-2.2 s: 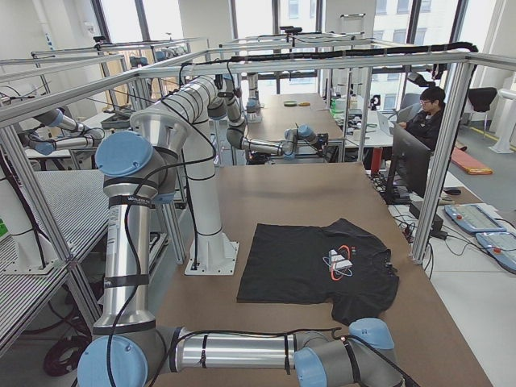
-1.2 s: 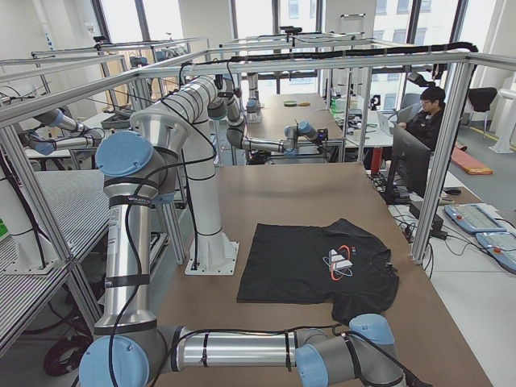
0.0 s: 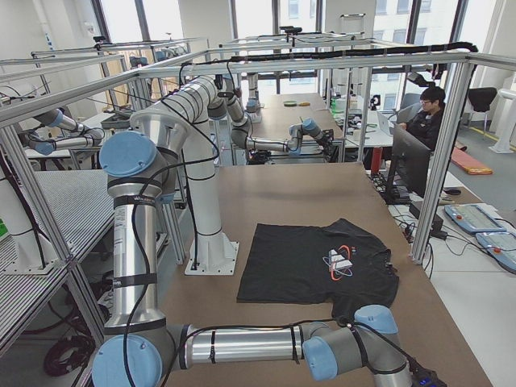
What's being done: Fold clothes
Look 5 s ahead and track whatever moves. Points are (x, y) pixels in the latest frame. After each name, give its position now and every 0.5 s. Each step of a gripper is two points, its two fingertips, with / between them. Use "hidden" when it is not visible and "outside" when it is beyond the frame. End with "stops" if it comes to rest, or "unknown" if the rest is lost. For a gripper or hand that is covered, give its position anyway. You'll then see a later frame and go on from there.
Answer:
left gripper: (331, 162)/(333, 160) (339, 173)/(341, 172) (347, 184)/(349, 182) (355, 195)/(358, 192) (360, 201)/(363, 199) stops
right gripper: outside outside (402, 382)/(409, 381) (390, 366)/(397, 364) (382, 355)/(388, 352) (378, 350)/(384, 348) (374, 346)/(380, 345) (370, 342)/(376, 340) (368, 336)/(373, 334) (366, 327)/(370, 325) (361, 304)/(365, 303)

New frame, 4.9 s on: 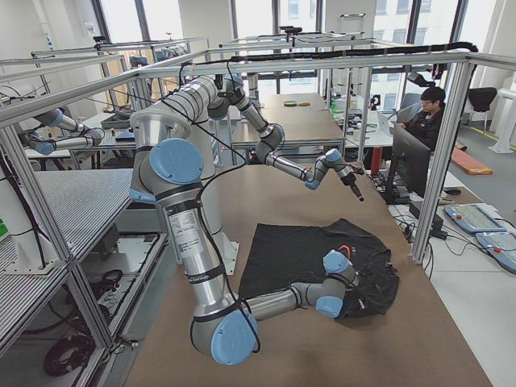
right gripper: (361, 309)/(364, 307) (362, 288)/(366, 286) (363, 269)/(366, 267) (359, 272)/(363, 270) (356, 274)/(359, 272) (352, 276)/(356, 273) (348, 278)/(352, 275) (345, 281)/(349, 278) (342, 283)/(346, 280) stops

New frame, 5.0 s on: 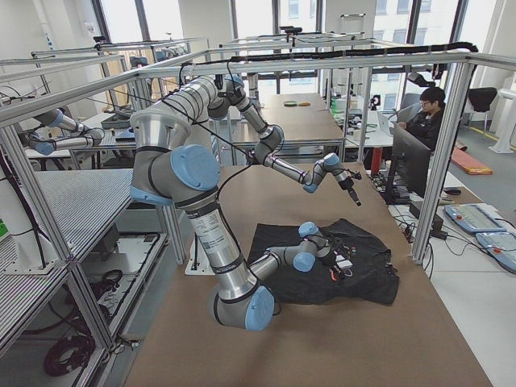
left gripper: (358, 206)/(361, 203) (358, 206)/(361, 203) (358, 206)/(361, 203) (358, 205)/(361, 203) (358, 205)/(362, 203) (359, 205)/(362, 203) (359, 205)/(362, 203) (358, 205)/(362, 203) (354, 207)/(357, 205) (350, 209)/(353, 207) (347, 212)/(349, 211)
right gripper: (341, 280)/(344, 278) (341, 280)/(345, 278) (342, 280)/(345, 278) (341, 279)/(344, 277) (340, 276)/(343, 274) (338, 272)/(341, 271) (337, 271)/(340, 269) (337, 272)/(341, 269) (345, 274)/(349, 272) (352, 277)/(356, 274) (352, 278)/(357, 276)

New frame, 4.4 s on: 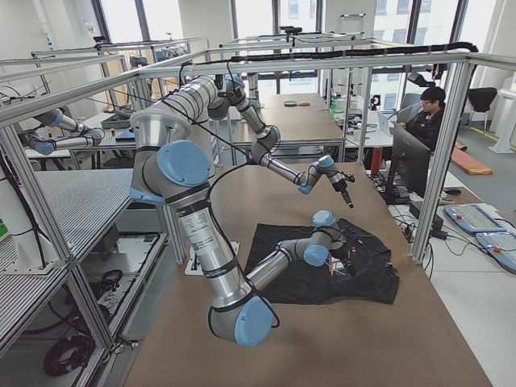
left gripper: (351, 208)/(353, 206) (347, 212)/(350, 210) (343, 215)/(346, 214) (340, 219)/(343, 217) (340, 220)/(343, 218) (345, 220)/(347, 219) (350, 221)/(352, 219) (355, 221)/(357, 219) (358, 226)/(361, 224) (361, 233)/(364, 230) (342, 225)/(346, 224)
right gripper: (352, 277)/(356, 274) (352, 278)/(357, 276) (353, 280)/(358, 277) (354, 281)/(359, 279) (354, 282)/(359, 280) (353, 282)/(358, 280) (351, 283)/(356, 280) (350, 283)/(355, 281) (350, 284)/(355, 281) (350, 285)/(355, 282) (331, 288)/(336, 286)

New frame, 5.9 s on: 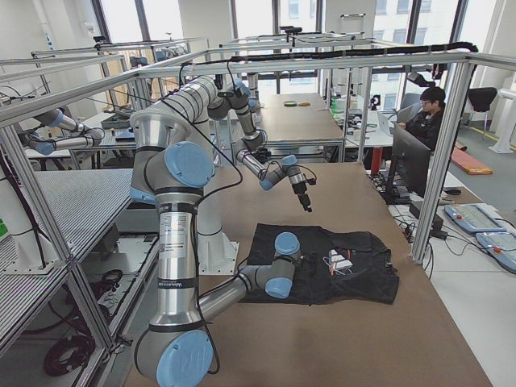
left gripper: (306, 211)/(311, 212) (293, 209)/(299, 210) (288, 208)/(293, 210) (288, 208)/(293, 210) (288, 208)/(293, 210) (287, 208)/(293, 210) (287, 208)/(292, 210) (287, 209)/(291, 211) (281, 212)/(285, 213) (271, 218)/(274, 219) (265, 222)/(268, 223)
right gripper: (297, 295)/(302, 293) (273, 302)/(279, 299) (259, 305)/(265, 303) (253, 306)/(258, 304) (249, 305)/(255, 303) (245, 305)/(251, 302) (243, 303)/(248, 301) (242, 301)/(247, 299) (244, 299)/(248, 297) (247, 297)/(249, 296) (248, 295)/(251, 295)

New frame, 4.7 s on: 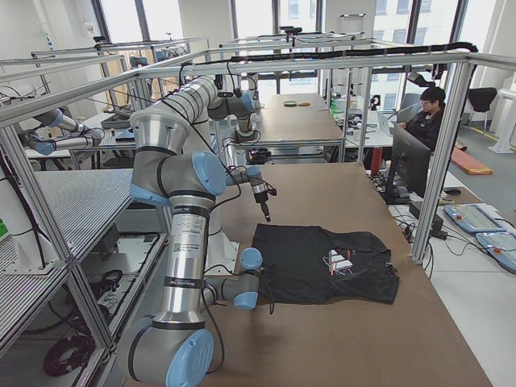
black printed T-shirt: (318, 265) (318, 265) (318, 265) (318, 265) (319, 264) (320, 261) (315, 259) (309, 257) (303, 256) (309, 256) (316, 257)
left gripper: (267, 220)/(269, 222) (265, 222)/(267, 224) (263, 224)/(265, 226) (261, 224)/(263, 225) (259, 220)/(262, 220) (259, 209)/(261, 209) (260, 201)/(262, 201) (261, 194)/(264, 194) (263, 187)/(265, 187) (279, 189)/(281, 189) (297, 191)/(300, 191)
right gripper: (248, 296)/(250, 295) (248, 295)/(251, 294) (249, 294)/(252, 293) (249, 294)/(252, 293) (254, 293)/(257, 292) (267, 289)/(269, 289) (276, 291)/(279, 290) (285, 294)/(287, 293) (293, 296)/(296, 296) (304, 290)/(306, 290) (315, 283)/(317, 283)

